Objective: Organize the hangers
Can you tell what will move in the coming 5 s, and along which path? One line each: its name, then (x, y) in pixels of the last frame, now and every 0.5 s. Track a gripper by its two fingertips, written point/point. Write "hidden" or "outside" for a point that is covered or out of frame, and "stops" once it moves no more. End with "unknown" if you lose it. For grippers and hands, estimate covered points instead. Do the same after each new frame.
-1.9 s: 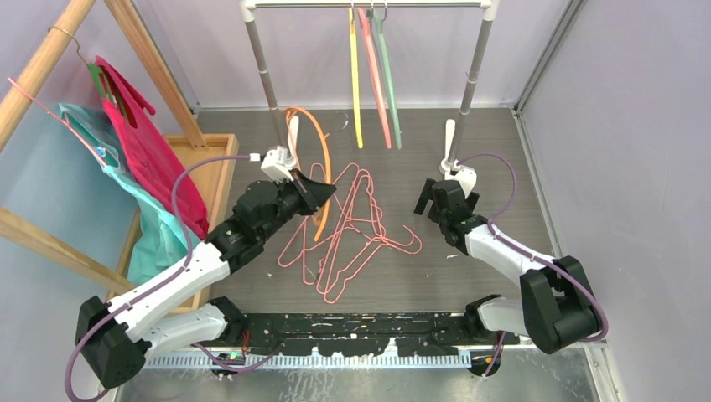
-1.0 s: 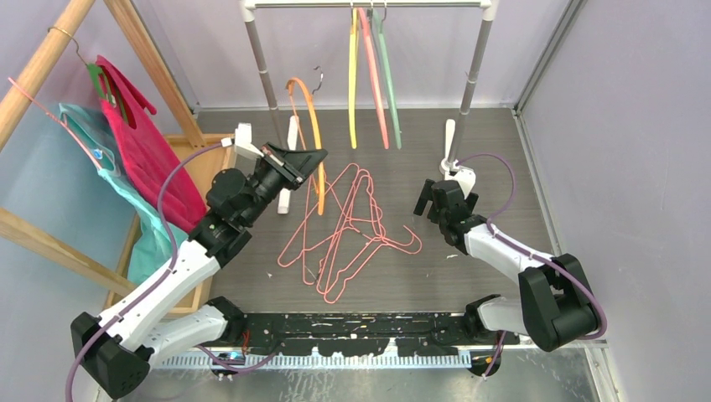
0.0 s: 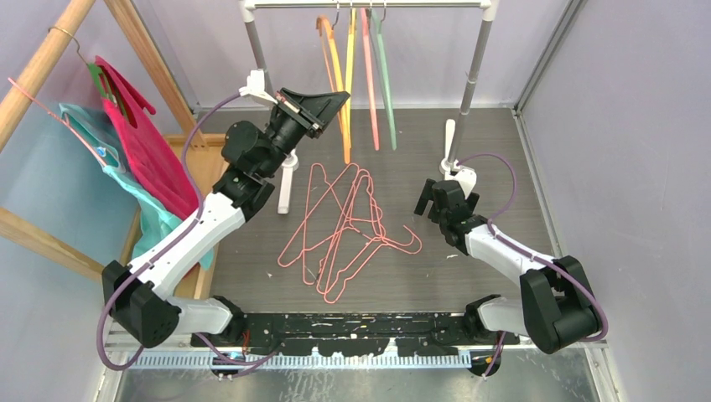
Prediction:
orange plastic hanger: (337, 84) (342, 76) (350, 72) (377, 69) (419, 77) (427, 75) (421, 75) (426, 77) stops
yellow plastic hanger: (349, 73) (357, 73) (362, 73) (384, 71) (427, 75) (436, 75) stops
pink plastic hanger: (370, 74) (372, 74) (370, 74) (396, 72) (436, 76) (444, 76) stops
green plastic hanger: (386, 74) (386, 74) (382, 74) (402, 71) (442, 76) (451, 76) stops
robot's left gripper: (346, 93)/(346, 93) (352, 81)/(352, 81) (359, 75)/(359, 74) (386, 74)/(386, 73) (427, 83)/(428, 82) (438, 87)/(438, 86) (417, 125)/(430, 115) (377, 158)/(389, 153) (344, 222)/(359, 227) (352, 246)/(365, 254) (356, 247)/(369, 255)

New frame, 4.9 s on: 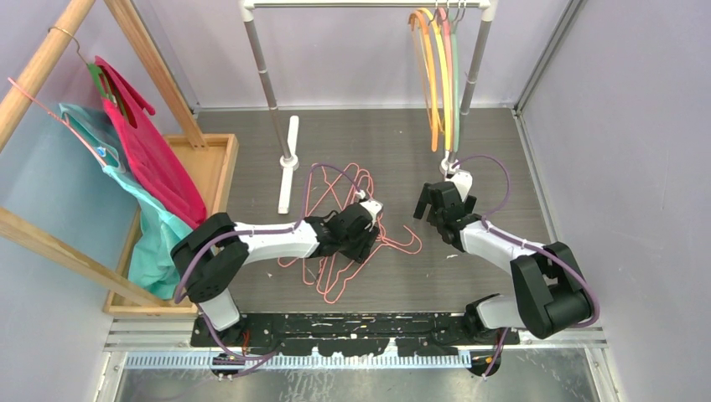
pink wire hanger: (362, 237) (362, 237) (362, 237) (362, 237) (362, 237) (350, 216) (360, 135) (375, 100) (380, 78) (385, 70) (400, 74)
robot's left gripper: (356, 247)/(368, 254) (363, 245)/(377, 255) (366, 249)/(379, 258) (367, 253)/(377, 260) (373, 254)/(374, 254) (360, 228)/(361, 228) (361, 150)/(361, 150) (385, 99)/(386, 99) (385, 78)/(386, 78) (390, 65)/(390, 65) (399, 75)/(404, 71)

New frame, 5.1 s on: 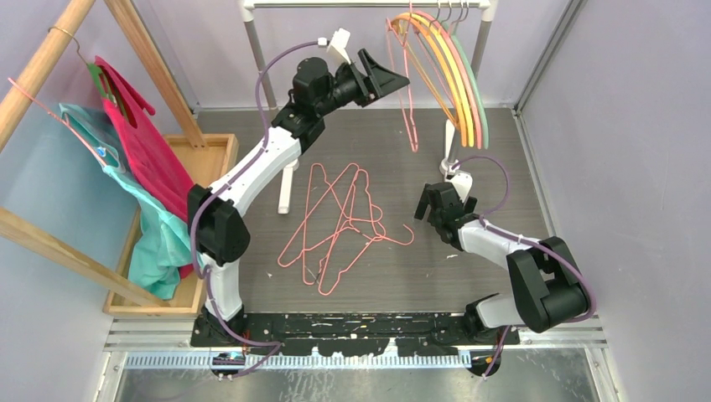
pink wire hanger: (355, 230) (355, 230) (355, 230) (355, 230) (353, 228) (346, 217) (341, 148) (348, 77) (348, 69) (368, 68) (396, 73)
robot's left gripper: (395, 86)/(407, 79) (332, 134)/(353, 133) (353, 224)/(369, 234) (356, 243)/(370, 254) (366, 244)/(367, 244) (360, 226)/(361, 226) (348, 148)/(349, 148) (352, 69)/(352, 69) (350, 51)/(350, 51) (368, 61)/(368, 61) (402, 66)/(402, 66)

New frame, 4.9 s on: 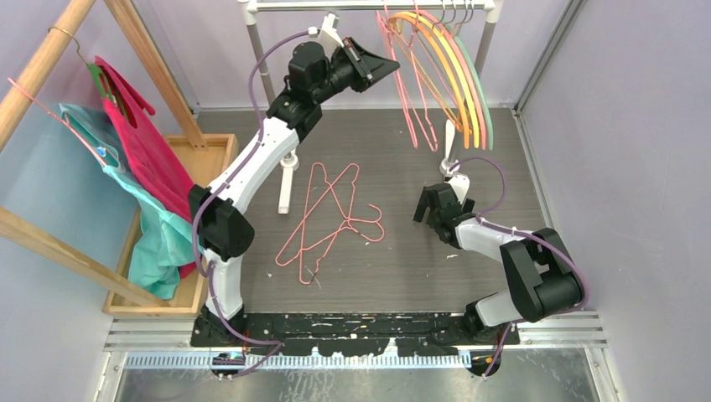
yellow plastic hanger: (451, 73) (452, 73) (444, 72) (442, 74) stops
pink plastic hanger: (461, 74) (464, 74) (460, 74) (457, 75) (455, 77) (453, 78) stops
green plastic hanger: (471, 74) (472, 74) (467, 74) (465, 75) (463, 77) (460, 78) (456, 76) stops
pink wire hanger: (414, 77) (413, 76) (409, 73) (406, 74) (403, 76) (400, 78) (401, 77) (405, 76) stops
pink wire hanger: (332, 220) (332, 220) (332, 220) (332, 220) (332, 220) (332, 220) (328, 222) (329, 201) (323, 173) (317, 144) (318, 87)
pink wire hanger: (325, 222) (325, 222) (325, 222) (325, 222) (325, 222) (326, 222) (326, 222) (337, 212) (345, 217) (353, 222) (353, 222)
robot's left gripper: (399, 66)/(399, 66) (385, 97)/(405, 88) (328, 106)/(350, 110) (336, 204)/(354, 213) (338, 225)/(351, 233) (333, 229)/(344, 235) (337, 234)/(338, 234) (349, 204)/(350, 205) (345, 220)/(346, 220) (329, 153)/(330, 154) (325, 88)/(326, 88)

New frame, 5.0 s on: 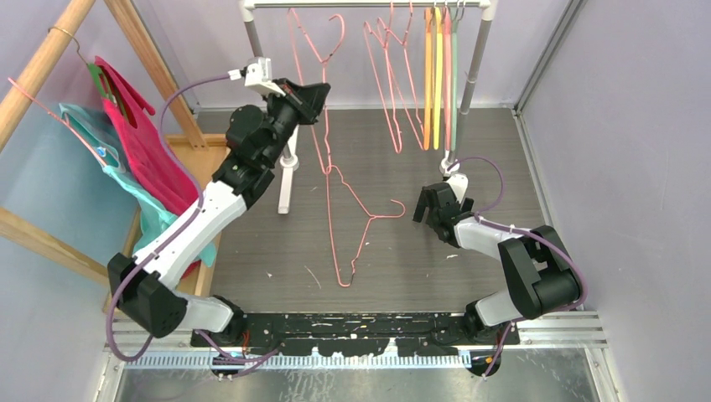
orange plastic hanger: (428, 74) (422, 76) (425, 75) (420, 77) (421, 76) (415, 77) (410, 76) (412, 75) (416, 75) stops
yellow plastic hanger: (438, 74) (432, 76) (435, 75) (431, 76) (433, 75) (428, 75) (423, 75) (424, 74) (426, 74) (428, 75) (432, 75)
pink wire hanger: (318, 82) (340, 71) (356, 69) (369, 70) (369, 58) (362, 71) (373, 74) (379, 74) (375, 74) (381, 74) (372, 74)
pink wire hanger: (353, 222) (353, 222) (353, 222) (353, 222) (353, 222) (353, 222) (353, 222) (353, 222) (353, 222) (352, 222) (333, 217)
robot's left gripper: (327, 84)/(328, 84) (346, 59)/(346, 59) (365, 61)/(366, 61) (355, 90)/(376, 85) (311, 130)/(334, 127) (355, 205)/(374, 214) (355, 228)/(369, 235) (353, 233)/(367, 240) (363, 236)/(365, 238) (352, 243)/(353, 244) (342, 228)/(343, 228)

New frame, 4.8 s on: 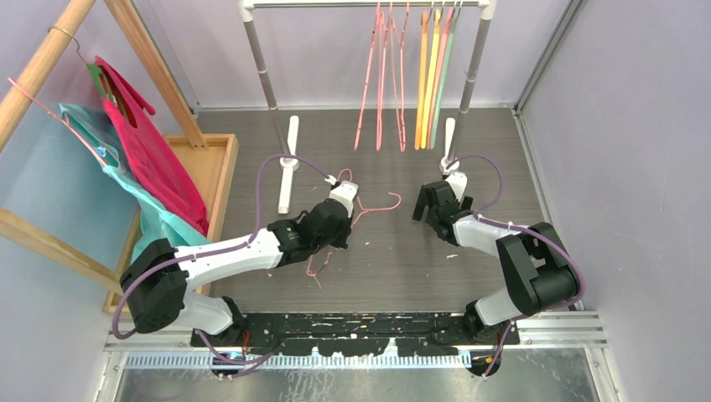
green plastic hanger: (446, 75) (449, 75) (451, 74) (455, 73) stops
pink wire hanger: (344, 220) (308, 211) (320, 241) (323, 248) (323, 248) (326, 247) (332, 245) (320, 244) (317, 244) (313, 246) (309, 249)
robot's left gripper: (349, 229)/(349, 229) (314, 212)/(314, 213) (305, 209)/(306, 210) (318, 235)/(327, 239) (328, 254)/(337, 259) (327, 261)/(338, 268) (343, 259)/(344, 260) (332, 253)/(333, 254) (330, 254)/(331, 254) (322, 256)/(323, 256) (319, 251)/(332, 256)
robot's right gripper: (422, 212)/(451, 219) (421, 211)/(449, 218) (395, 212)/(421, 216) (376, 218)/(404, 218) (373, 229)/(401, 226) (376, 230)/(404, 227) (378, 230)/(406, 227) (373, 230)/(401, 227) (361, 234)/(375, 232) (365, 233)/(365, 233) (359, 231)/(360, 231)

